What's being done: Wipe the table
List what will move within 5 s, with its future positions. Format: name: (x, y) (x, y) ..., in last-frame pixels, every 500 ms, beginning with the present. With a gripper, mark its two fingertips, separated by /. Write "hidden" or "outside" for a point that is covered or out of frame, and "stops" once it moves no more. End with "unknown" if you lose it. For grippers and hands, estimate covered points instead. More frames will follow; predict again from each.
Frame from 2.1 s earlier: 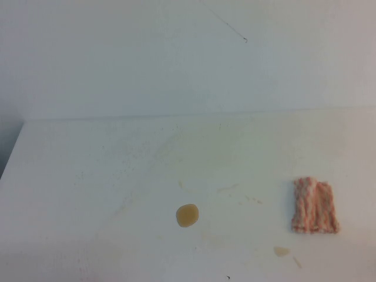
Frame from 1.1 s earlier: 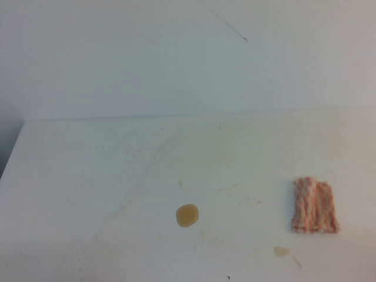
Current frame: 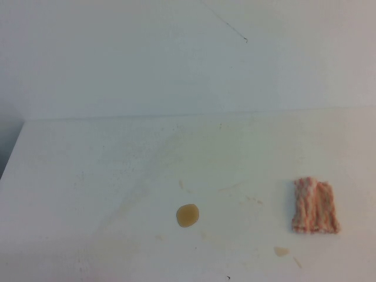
pink and white cloth: (315, 207) (315, 207) (315, 207) (315, 207) (315, 207) (315, 207) (305, 203) (250, 180) (203, 188) (184, 218) (199, 207)
black robot gripper: outside outside outside (348, 139)/(352, 149) (325, 171)/(343, 174) (307, 204)/(331, 204) (295, 215)/(313, 217) (246, 190)/(255, 195) (203, 196)/(208, 202) (186, 227)/(192, 231) (200, 219)/(206, 221)

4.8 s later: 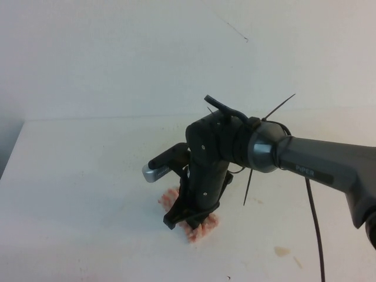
pink and white cloth: (189, 214) (224, 199) (266, 184) (321, 206) (351, 207) (347, 211) (344, 214) stops
black robot gripper: (190, 224)/(196, 228) (224, 211)/(231, 211) (264, 197)/(272, 195) (321, 223)/(330, 221) (353, 219)/(361, 216) outside outside outside outside outside outside

